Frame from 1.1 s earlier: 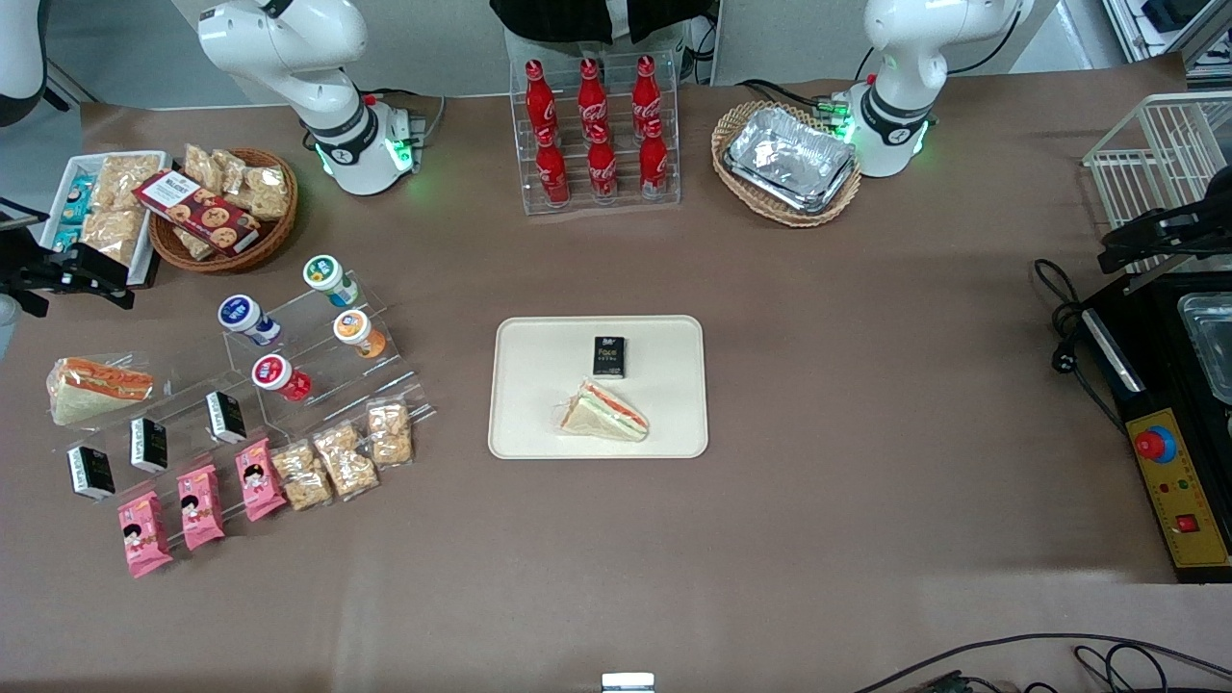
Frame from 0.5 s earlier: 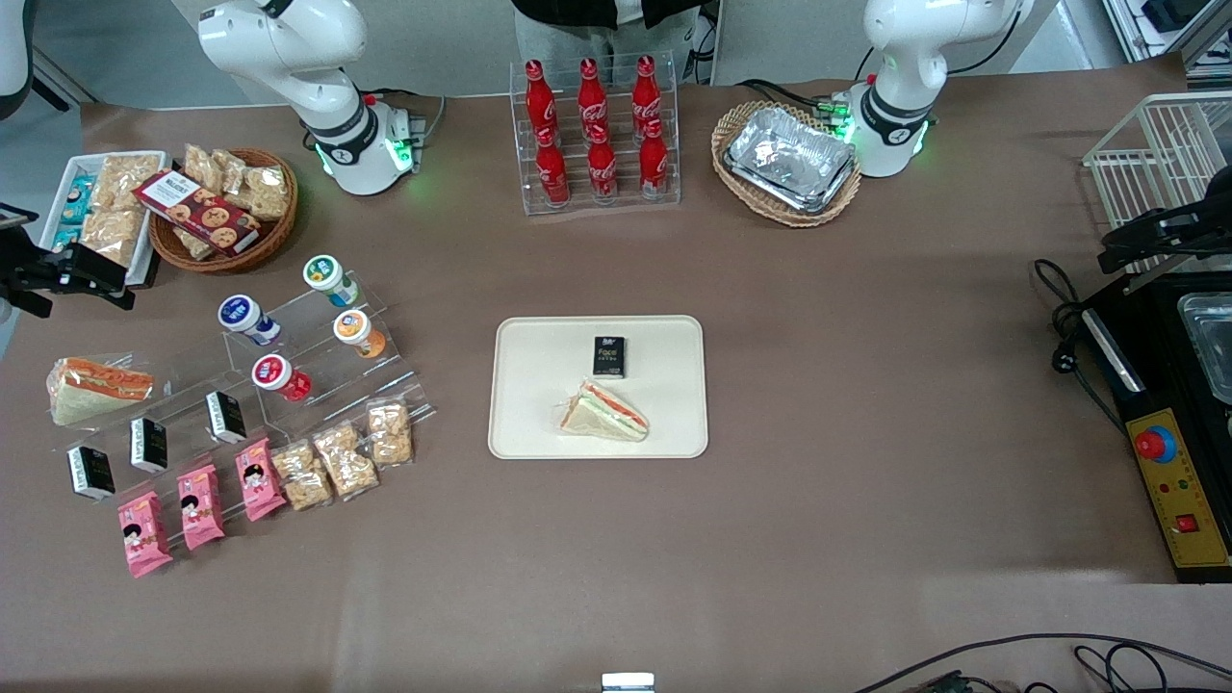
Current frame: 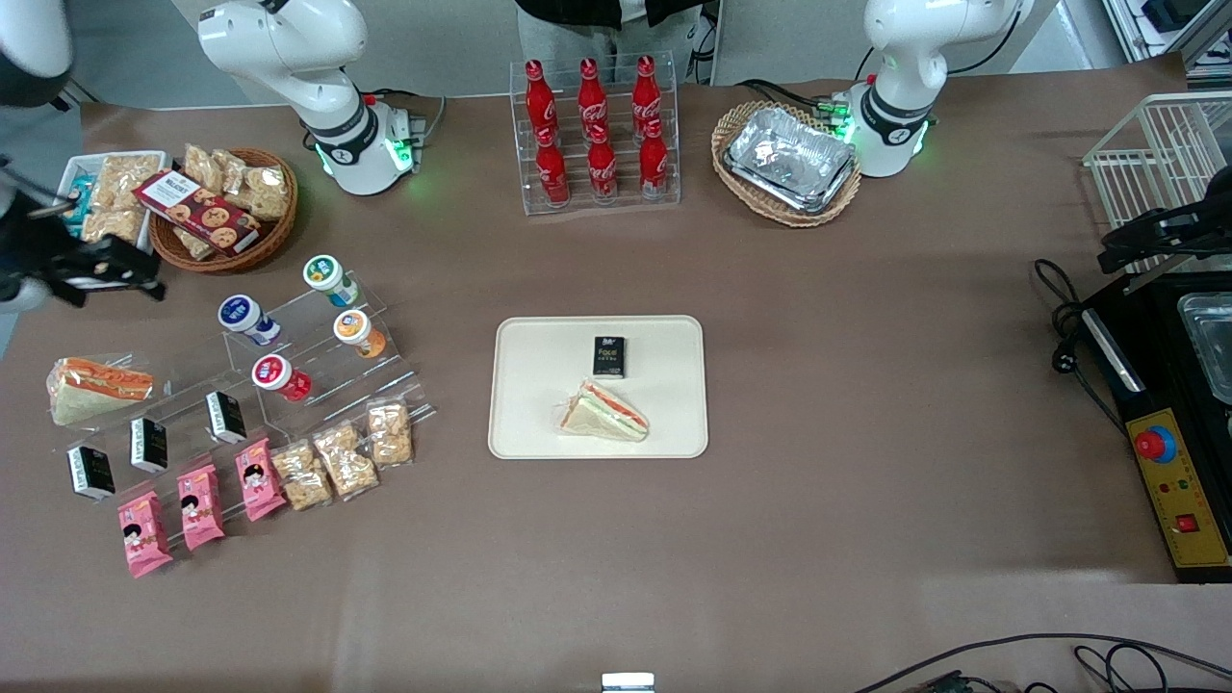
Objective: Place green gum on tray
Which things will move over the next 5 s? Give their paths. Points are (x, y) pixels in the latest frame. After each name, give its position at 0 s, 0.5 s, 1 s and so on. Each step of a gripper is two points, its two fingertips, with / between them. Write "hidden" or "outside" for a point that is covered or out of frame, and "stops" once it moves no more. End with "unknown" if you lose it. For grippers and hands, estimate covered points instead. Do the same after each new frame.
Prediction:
green-lidded gum bottle: (329, 281) (329, 281) (329, 281) (329, 281) (329, 281) (329, 281) (329, 280) (328, 279) (310, 261) (321, 220) (449, 232)
gripper: (92, 301)/(163, 294) (192, 233)/(259, 226) (201, 223)/(268, 216) (230, 237)/(293, 232) (267, 261)/(324, 258) (289, 272)/(342, 270) (303, 279)/(354, 278) (317, 285)/(349, 284) (289, 266)/(323, 265) (263, 192)/(303, 191) (449, 229)/(487, 234)

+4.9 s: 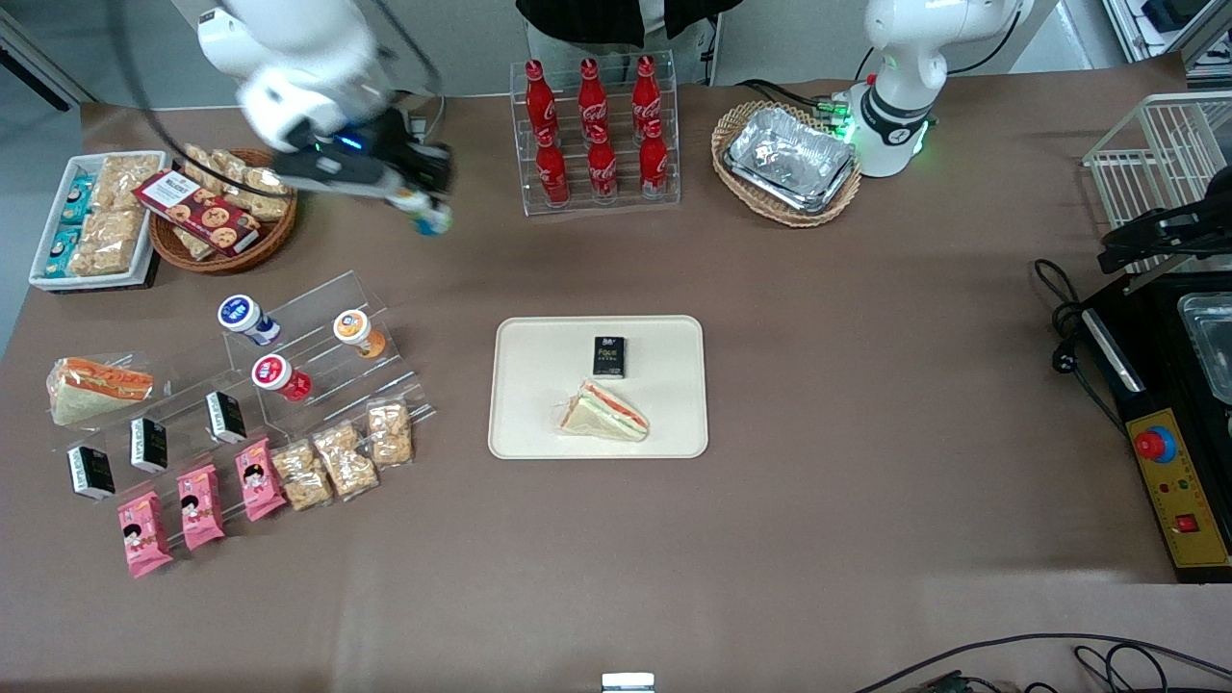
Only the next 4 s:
green-lidded gum bottle: (424, 210) (513, 290) (526, 319) (535, 338) stops
gripper: (402, 203)/(443, 207) (495, 290)/(527, 294) (506, 329)/(536, 334) (517, 337)/(546, 342) (519, 338)/(553, 345) (498, 348)/(545, 358) (422, 325)/(478, 334) (288, 307)/(352, 314) (83, 295)/(157, 294)

